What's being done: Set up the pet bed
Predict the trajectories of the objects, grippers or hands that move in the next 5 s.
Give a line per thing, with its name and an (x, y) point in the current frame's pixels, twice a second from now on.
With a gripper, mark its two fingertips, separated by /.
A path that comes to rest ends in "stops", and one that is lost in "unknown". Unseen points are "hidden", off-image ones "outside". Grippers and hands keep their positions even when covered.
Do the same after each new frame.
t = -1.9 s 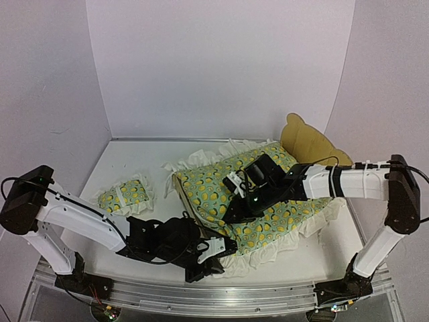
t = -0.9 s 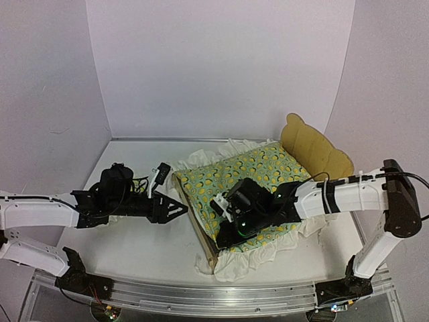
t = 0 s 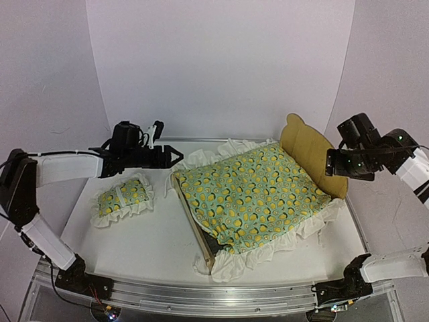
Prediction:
wooden pet bed frame: (263, 192) (263, 192) (246, 181) (239, 184) (232, 186) (231, 179) (230, 173) (230, 173) (230, 173) (235, 172) (251, 176)
large lemon-print ruffled cushion with ties: (251, 201) (251, 201) (249, 186) (242, 190) (235, 194) (235, 185) (236, 178) (236, 178) (236, 178) (246, 175) (264, 176)
robot's left gripper: (170, 158)/(183, 157) (184, 170)/(194, 170) (205, 206)/(215, 209) (183, 186)/(197, 190) (167, 192)/(177, 187) (190, 221)/(197, 219) (206, 213)/(216, 216) (136, 142)/(154, 139) (159, 119)/(169, 119) (171, 136)/(180, 136) (170, 165)/(181, 166)
robot's right gripper: (328, 166)/(356, 170) (332, 171)/(349, 175) (291, 128)/(304, 130) (287, 122)/(309, 126) (284, 184)/(301, 193) (269, 171)/(281, 180) (271, 141)/(290, 144) (294, 166)/(315, 173) (287, 188)/(303, 204) (294, 175)/(309, 191) (315, 155)/(336, 163)

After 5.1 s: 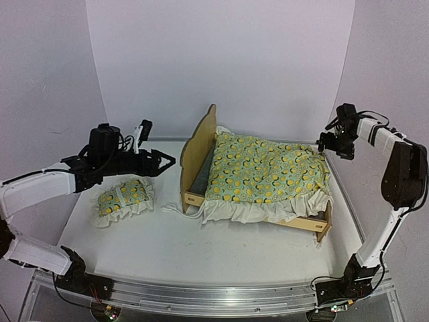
robot's left gripper: (162, 160)/(175, 161) (144, 175)/(159, 175) (144, 197)/(156, 196) (145, 198)/(157, 197) (171, 203)/(181, 211) (208, 182)/(215, 186) (217, 201)/(220, 203) (225, 200)/(227, 202) (228, 195)/(229, 195) (231, 194)/(235, 197) (230, 197)/(231, 197)
robot's right gripper: (319, 150)/(340, 157) (220, 192)/(238, 165) (210, 234)/(207, 209) (204, 219)/(202, 212) (221, 178)/(221, 177) (237, 174)/(237, 174) (243, 171)/(243, 171) stops

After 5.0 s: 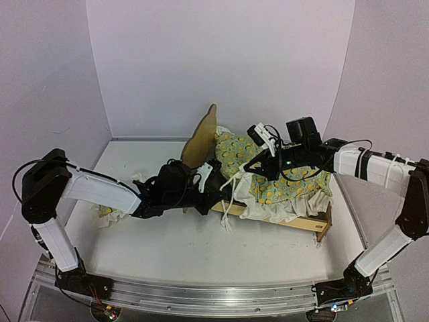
robot's left gripper: (224, 195)/(225, 195) (220, 174)/(220, 174) (217, 167)/(217, 168) (219, 162)/(219, 162) (214, 166)/(214, 166) (217, 151)/(218, 151) (215, 164)/(216, 165) (213, 177)/(214, 177) (214, 186)/(214, 187) (196, 189)/(207, 198) (194, 222)/(202, 233)

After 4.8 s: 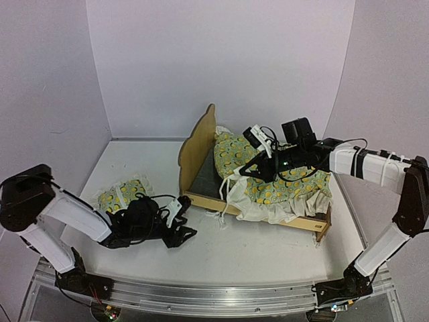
large lemon-print ruffled cushion with ties: (273, 176) (273, 175) (274, 175) (272, 174) (269, 174) (266, 174) (262, 175) stops
robot's left gripper: (187, 220)/(195, 230) (202, 209)/(212, 221) (207, 206)/(217, 218) (207, 218)/(207, 218) (174, 211)/(175, 211) (157, 211)/(158, 211) (155, 225)/(155, 225) (158, 234)/(158, 234) (162, 234)/(163, 234) (168, 238)/(168, 238) (171, 239)/(171, 239)
robot's right gripper: (241, 172)/(241, 172) (241, 172)/(241, 172) (240, 170)/(240, 170) (237, 170)/(237, 170) (211, 175)/(211, 175) (202, 165)/(202, 165) (189, 176)/(189, 176) (192, 185)/(206, 182) (194, 231)/(205, 222) (197, 220)/(208, 212) (183, 205)/(183, 205)

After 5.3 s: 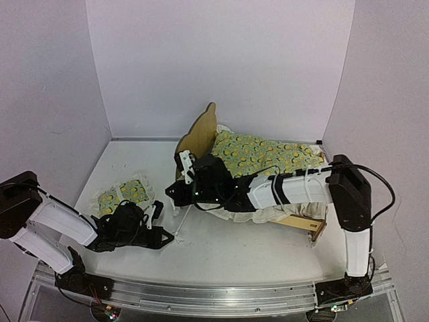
robot's left gripper: (173, 238)/(173, 238) (172, 228)/(173, 228) (163, 220)/(163, 220) (162, 220)/(162, 220) (163, 226)/(163, 226) (169, 235)/(169, 235) (165, 228)/(175, 230) (180, 210)/(185, 211) (186, 205)/(191, 206) (190, 200)/(194, 201) (191, 199)/(191, 199)
robot's right gripper: (167, 193)/(167, 193) (172, 222)/(184, 218) (185, 236)/(196, 231) (177, 236)/(184, 232) (187, 232)/(187, 232) (196, 223)/(196, 223) (192, 216)/(193, 215) (191, 224)/(191, 224) (192, 227)/(192, 226) (194, 227)/(194, 227) (197, 220)/(197, 220)

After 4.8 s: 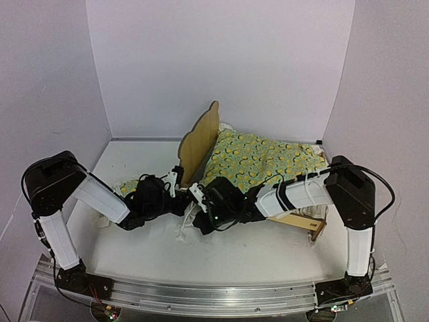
robot's left gripper: (193, 197)/(193, 197) (188, 199)/(188, 199) (185, 199)/(185, 199) (185, 203)/(185, 203) (173, 199)/(180, 200) (176, 194)/(177, 195) (179, 193)/(181, 195) (185, 192)/(187, 194) (179, 184)/(184, 188) (182, 189)/(186, 194) (183, 189)/(189, 195)
robot's right gripper: (195, 224)/(195, 224) (197, 209)/(197, 209) (192, 202)/(192, 202) (185, 196)/(185, 196) (184, 196)/(184, 196) (184, 197)/(184, 197) (185, 198)/(185, 198) (190, 198)/(190, 198) (195, 194)/(195, 194) stops

